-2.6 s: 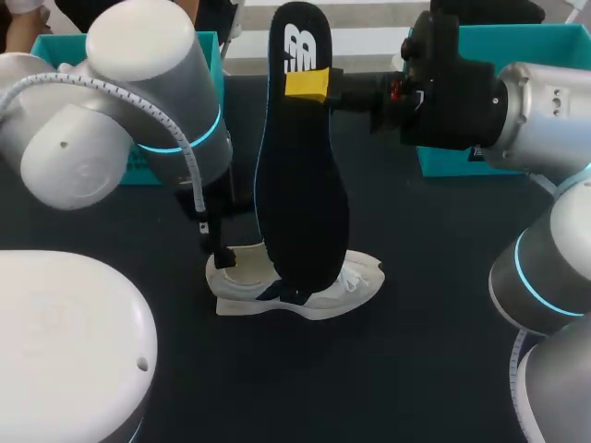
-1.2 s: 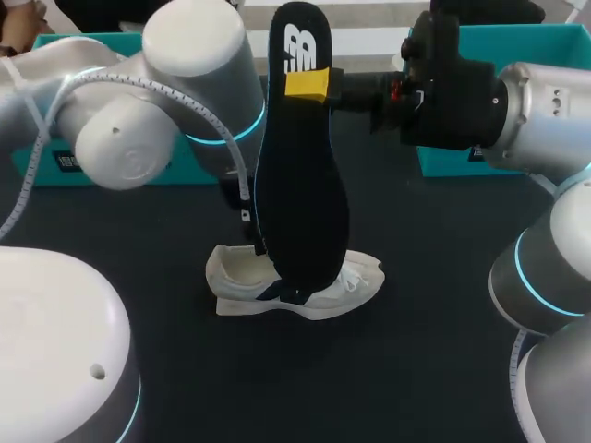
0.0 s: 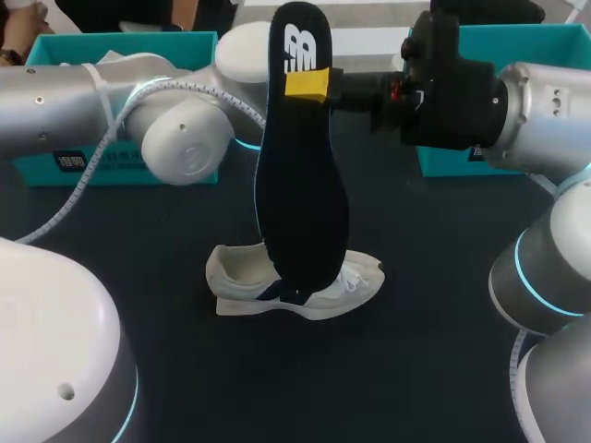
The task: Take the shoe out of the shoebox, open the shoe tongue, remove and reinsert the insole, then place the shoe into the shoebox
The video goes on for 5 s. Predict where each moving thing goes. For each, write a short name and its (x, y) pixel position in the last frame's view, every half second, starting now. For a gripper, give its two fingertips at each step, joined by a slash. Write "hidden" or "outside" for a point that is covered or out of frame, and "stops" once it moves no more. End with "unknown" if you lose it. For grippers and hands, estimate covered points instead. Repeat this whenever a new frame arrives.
white sneaker: (294, 281) (294, 281) (295, 283) (290, 259) (271, 264) (269, 255) (271, 239) (285, 266) (282, 288) (282, 294) (282, 294)
robot's left gripper: (285, 238)/(290, 265) (281, 246)/(283, 259) (285, 259)/(285, 261) (280, 233)/(278, 234) (266, 237)/(263, 238) (264, 238)/(261, 237) (278, 220)/(275, 219) (294, 246)/(291, 245) (289, 269)/(287, 267) (303, 280)/(287, 273) (332, 234)/(282, 228)

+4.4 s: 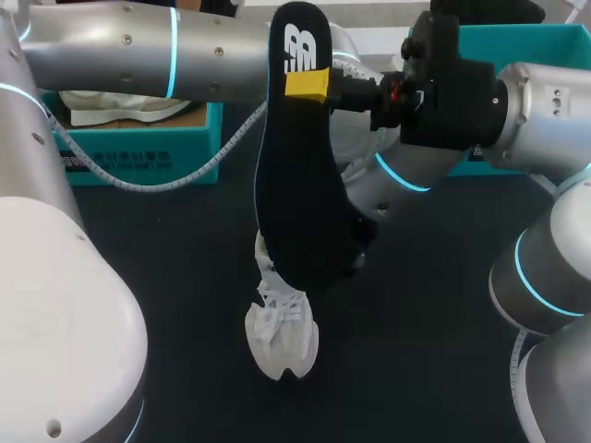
black and blue insole: (301, 155) (301, 155) (301, 155) (301, 155) (301, 155) (307, 155) (322, 159) (331, 165) (325, 165) (317, 148) (301, 147)
robot's left gripper: (297, 279)/(287, 275) (330, 247)/(283, 239) (328, 179)/(274, 184) (300, 139)/(247, 150) (274, 115)/(229, 137) (268, 113)/(235, 145) (266, 114)/(250, 153) (249, 121)/(255, 162) (253, 120)/(263, 164) (261, 124)/(271, 168) (278, 126)/(287, 164)
robot's right gripper: (285, 90)/(285, 91) (285, 90)/(285, 91) (285, 90)/(285, 91) (285, 90)/(285, 91) (285, 90)/(285, 91) (290, 87)/(290, 88) (319, 90)/(318, 91) (320, 108)/(320, 110) (309, 111)/(309, 113) (308, 97)/(308, 99) (293, 99)/(293, 101)

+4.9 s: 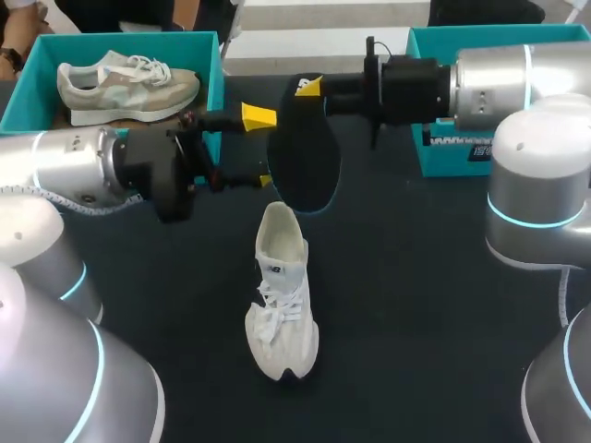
black and blue insole: (304, 148) (290, 147) (277, 146) (262, 144) (247, 142) (231, 139) (226, 148) (229, 142) (228, 127) (233, 136) (240, 151)
robot's left gripper: (276, 124)/(286, 168) (291, 136)/(293, 148) (292, 142)/(292, 145) (258, 141)/(259, 144) (233, 136)/(233, 139) (228, 136)/(228, 139) (234, 145)/(234, 149) (231, 143)/(231, 148) (231, 130)/(231, 134) (232, 126)/(231, 128) (239, 143)/(238, 143)
robot's right gripper: (296, 99)/(296, 101) (283, 103)/(284, 105) (277, 97)/(279, 117) (291, 83)/(296, 135) (339, 78)/(345, 132) (352, 80)/(356, 134) stops

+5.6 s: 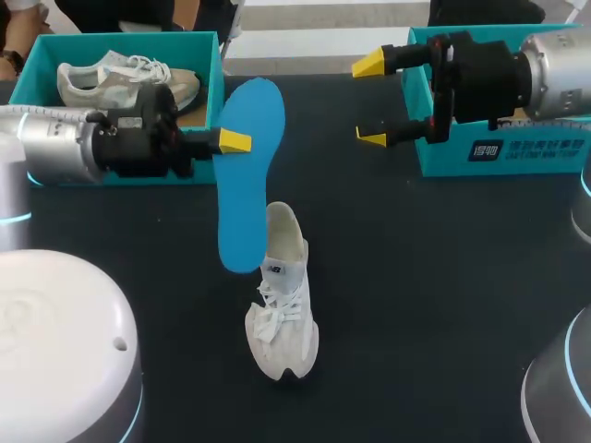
robot's right gripper: (351, 80)/(356, 133) (324, 88)/(348, 138) (285, 75)/(329, 125) (247, 68)/(307, 109) (243, 75)/(310, 102) (225, 99)/(295, 109) (193, 123)/(262, 120) (189, 130)/(258, 127) (189, 130)/(258, 127) (185, 114)/(255, 119) (241, 94)/(307, 111)

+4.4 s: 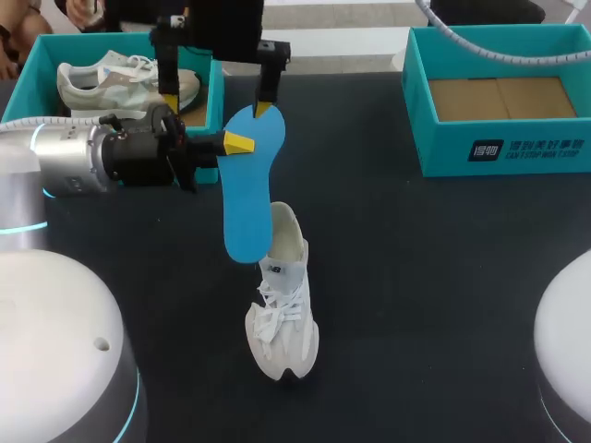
black and blue insole: (250, 180) (250, 180) (250, 180) (250, 180) (250, 180) (250, 180) (248, 172) (245, 160) (242, 146) (245, 126) (244, 113)
robot's left gripper: (254, 153)/(253, 150) (254, 153)/(253, 150) (254, 153)/(253, 150) (254, 153)/(253, 150) (254, 153)/(253, 150) (254, 153)/(253, 150) (254, 153)/(253, 150) (254, 153)/(253, 150) (241, 126)/(240, 125) (252, 122)/(251, 122) (246, 121)/(246, 124)
robot's right gripper: (179, 115)/(249, 119) (228, 98)/(295, 112) (287, 97)/(348, 119) (310, 97)/(358, 130) (322, 99)/(355, 139) (335, 111)/(349, 151) (349, 119)/(352, 159) stops

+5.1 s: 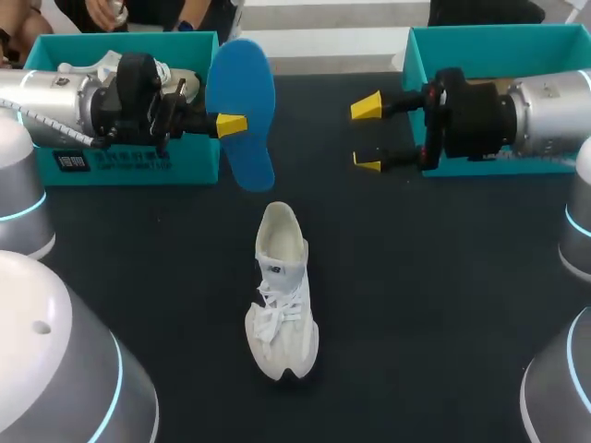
black and blue insole: (243, 111) (243, 116) (249, 142) (252, 136) (257, 135) (273, 138) (299, 135) (309, 134) (311, 135) (311, 126) (307, 112)
robot's left gripper: (246, 122)/(246, 124) (247, 128)/(247, 132) (252, 146)/(252, 149) (254, 140)/(254, 143) (259, 143)/(260, 146) (274, 145)/(274, 148) (301, 141)/(301, 144) (312, 140)/(313, 142) (312, 141)/(313, 143) (285, 120)/(288, 151) (234, 120)/(233, 175)
robot's right gripper: (351, 120)/(353, 160) (351, 120)/(353, 160) (351, 120)/(354, 160) (351, 120)/(354, 160) (344, 126)/(346, 166) (317, 135)/(320, 172) (303, 148)/(304, 164) (300, 154)/(301, 163) (299, 158)/(299, 160) (300, 148)/(301, 150) (295, 145)/(295, 145)

